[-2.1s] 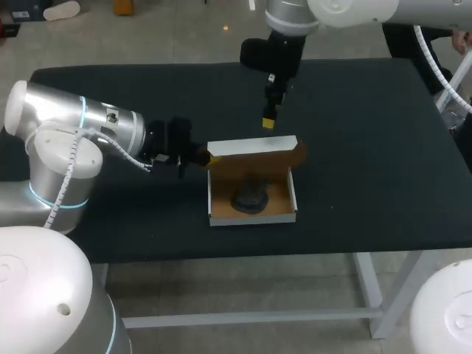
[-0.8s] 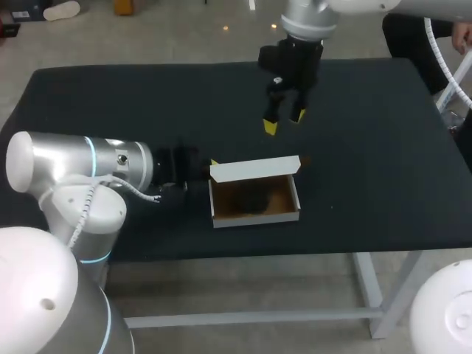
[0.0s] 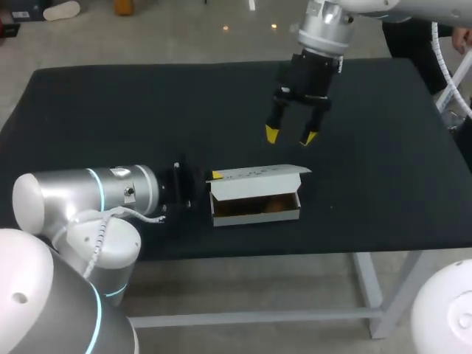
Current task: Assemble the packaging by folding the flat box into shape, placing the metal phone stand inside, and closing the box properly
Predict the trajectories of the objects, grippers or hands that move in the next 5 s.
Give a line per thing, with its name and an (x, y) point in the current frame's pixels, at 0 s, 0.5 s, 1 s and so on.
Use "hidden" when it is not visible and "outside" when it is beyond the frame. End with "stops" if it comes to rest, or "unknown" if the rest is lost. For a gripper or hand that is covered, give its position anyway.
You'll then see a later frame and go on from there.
robot's left gripper: (216, 180) (216, 181) (217, 185) (217, 187) (217, 186) (216, 186) (214, 186) (205, 189) (178, 184) (162, 166) (168, 154)
robot's right gripper: (291, 139) (298, 148) (301, 156) (296, 168) (297, 171) (299, 175) (299, 176) (300, 175) (300, 176) stops

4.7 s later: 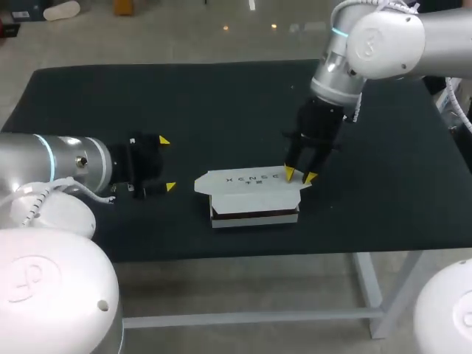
robot's left gripper: (165, 164) (173, 145) (176, 134) (178, 126) (188, 139) (202, 142) (209, 158) (211, 171) (209, 180) (209, 184) (208, 186)
robot's right gripper: (300, 177) (300, 180) (301, 179) (300, 180) (299, 180) (298, 179) (297, 180) (298, 183) (297, 185) stops

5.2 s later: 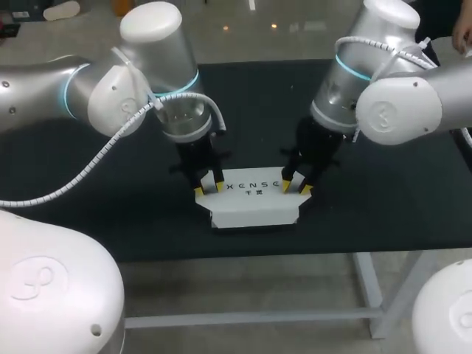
robot's left gripper: (209, 187) (210, 189) (211, 192) (210, 192) (210, 192) (210, 192) (206, 197) stops

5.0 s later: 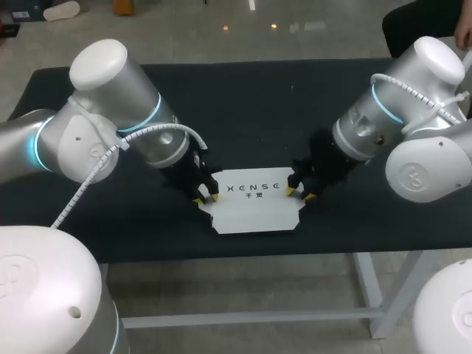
robot's right gripper: (300, 193) (300, 193) (299, 193) (297, 193) (295, 192) (295, 191) (295, 191) (294, 191) (293, 190) (291, 187) (291, 186)

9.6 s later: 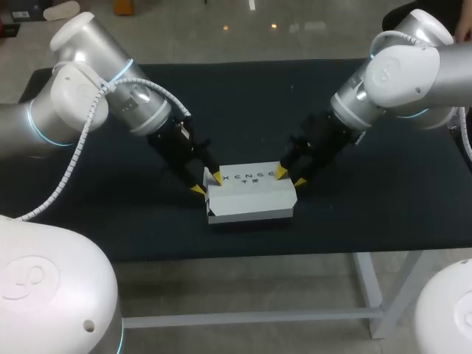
white cardboard box: (250, 192) (250, 192) (250, 191) (250, 189) (249, 189) (248, 188) (247, 187) stops
robot's left gripper: (210, 183) (210, 181) (210, 177) (210, 175) (209, 173) (208, 170) (207, 168) (206, 168) (204, 167) stops
robot's right gripper: (289, 179) (289, 177) (289, 174) (289, 169) (287, 168) (287, 166) (286, 165) (285, 165) stops

